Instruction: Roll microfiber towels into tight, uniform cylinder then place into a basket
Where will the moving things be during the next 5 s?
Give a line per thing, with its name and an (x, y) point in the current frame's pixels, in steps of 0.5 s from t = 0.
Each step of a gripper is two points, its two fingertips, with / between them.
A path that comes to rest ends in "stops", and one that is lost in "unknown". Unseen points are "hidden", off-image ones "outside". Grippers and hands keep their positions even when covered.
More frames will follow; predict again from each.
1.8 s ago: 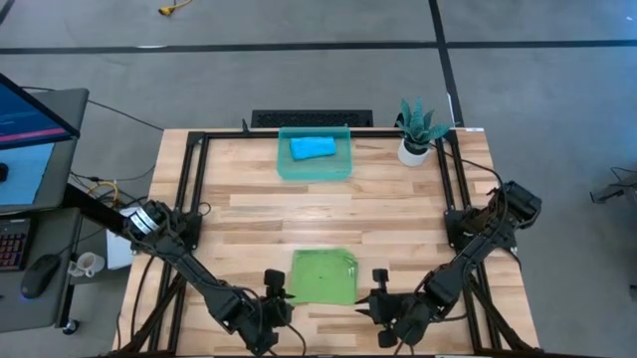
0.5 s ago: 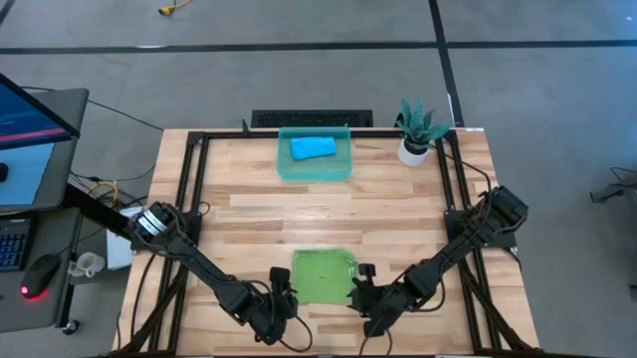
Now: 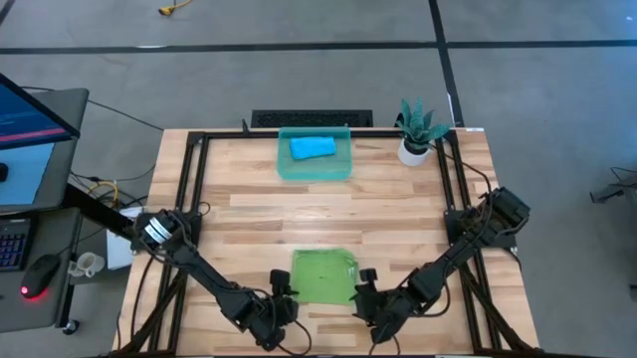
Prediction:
green microfiber towel: (323, 276) (323, 276) (323, 277) (323, 281) stops
robot's left gripper: (299, 289)/(298, 302) (299, 287)/(298, 296) (298, 292)/(298, 296) (297, 298)/(297, 299) (292, 302)/(292, 302) (289, 297)/(289, 297) (283, 315)/(283, 315) (289, 294)/(289, 294) (289, 289)/(289, 292) (281, 286)/(282, 294) (292, 308)/(291, 313)
robot's right gripper: (352, 314)/(349, 299) (351, 312)/(348, 296) (349, 309)/(348, 295) (347, 303)/(347, 302) (343, 320)/(343, 320) (340, 319)/(340, 319) (343, 335)/(343, 335) (342, 311)/(342, 311) stops

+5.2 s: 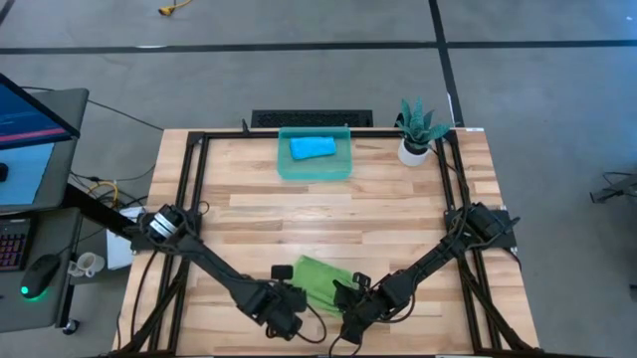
robot's left gripper: (294, 297)/(293, 301) (297, 284)/(297, 289) (291, 280)/(292, 284) (292, 283)/(293, 287) (297, 284)/(299, 288) (298, 284)/(300, 288) (298, 284)/(300, 288) (299, 283)/(300, 288) (298, 282)/(299, 291) (295, 292)/(294, 301) (314, 292)/(314, 300)
robot's right gripper: (343, 308)/(343, 308) (343, 309)/(343, 309) (343, 313)/(344, 311) (343, 313)/(345, 304) (333, 330)/(332, 321) (333, 315)/(332, 307) (337, 298)/(338, 293) (341, 291)/(343, 287) stops

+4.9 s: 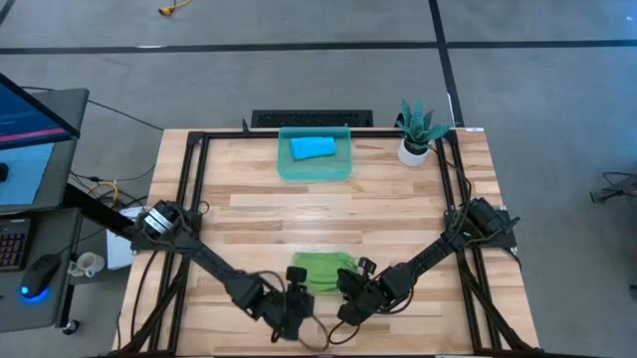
robot's left gripper: (314, 299)/(313, 308) (309, 277)/(309, 285) (306, 278)/(307, 286) (307, 279)/(308, 287) (307, 280)/(308, 287) (307, 280)/(308, 287) (307, 280)/(308, 287) (307, 280)/(308, 287) (306, 281)/(306, 289) (300, 280)/(299, 288) (295, 290)/(293, 298)
robot's right gripper: (341, 289)/(343, 285) (342, 291)/(343, 287) (341, 294)/(344, 288) (352, 289)/(356, 279) (355, 309)/(355, 299) (352, 303)/(349, 292) (350, 292)/(347, 276) (351, 285)/(351, 270) (350, 279)/(350, 274) stops

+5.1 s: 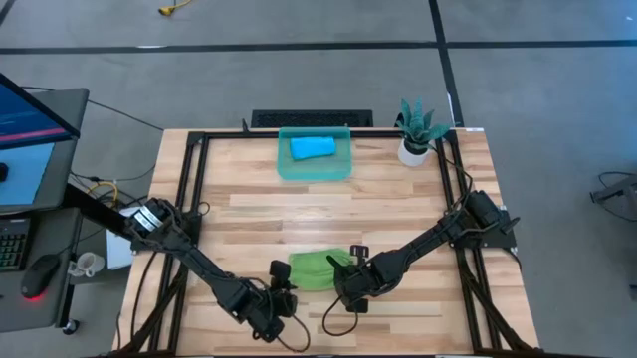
green microfiber towel: (321, 271) (321, 271) (321, 271) (321, 286) (321, 300) (321, 297) stops
robot's left gripper: (297, 287)/(296, 295) (299, 280)/(297, 293) (295, 274)/(294, 282) (285, 295)/(285, 296) (283, 308)/(284, 309) (287, 289)/(288, 290) (285, 285)/(285, 286) stops
robot's right gripper: (349, 278)/(349, 277) (349, 278)/(349, 277) (350, 283)/(350, 283) (347, 316)/(347, 315) (349, 330)/(349, 329) (349, 327)/(349, 326) (354, 333)/(355, 325) (329, 318)/(329, 309) (326, 306)/(326, 301) (335, 301)/(336, 297) (339, 297)/(340, 293)

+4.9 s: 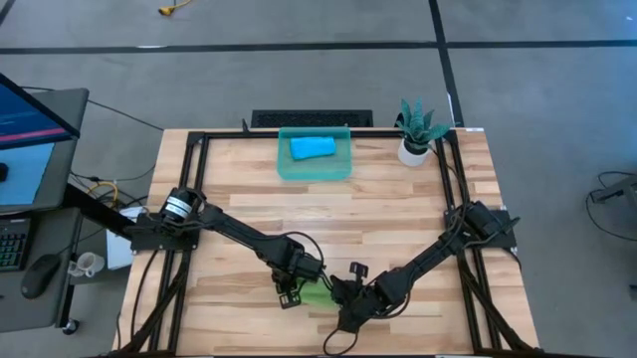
green microfiber towel: (321, 294) (321, 291) (321, 289) (321, 288) (322, 287) (324, 285) (326, 282) (328, 280) (328, 278) (327, 265) (326, 243)
robot's left gripper: (285, 284)/(286, 287) (288, 280)/(289, 289) (288, 270)/(289, 279) (301, 291)/(299, 301) (301, 273)/(300, 281) (296, 275)/(297, 283) (295, 276)/(298, 283) (303, 272)/(306, 279) (303, 272)/(306, 279) (303, 268)/(307, 275) (303, 240)/(306, 247)
robot's right gripper: (338, 298)/(339, 294) (342, 298)/(343, 294) (345, 299)/(346, 294) (345, 299)/(346, 295) (345, 300)/(347, 296) (345, 300)/(346, 296) (347, 295)/(350, 287) (371, 261)/(374, 253) (366, 286)/(369, 280) (361, 293)/(363, 287) (350, 271)/(356, 261)

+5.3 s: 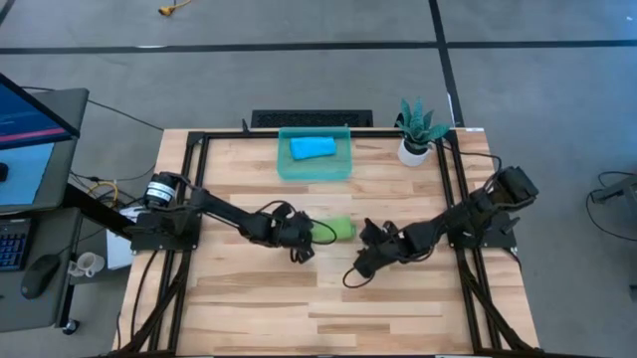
robot's right gripper: (356, 254)/(364, 245) (359, 245)/(363, 234) (356, 245)/(362, 234) (369, 229)/(374, 223) (355, 239)/(358, 237) (351, 233)/(358, 232) (352, 225)/(361, 227) (352, 226)/(360, 228) (352, 228)/(361, 230) (344, 225)/(351, 228) (345, 226)/(353, 229)

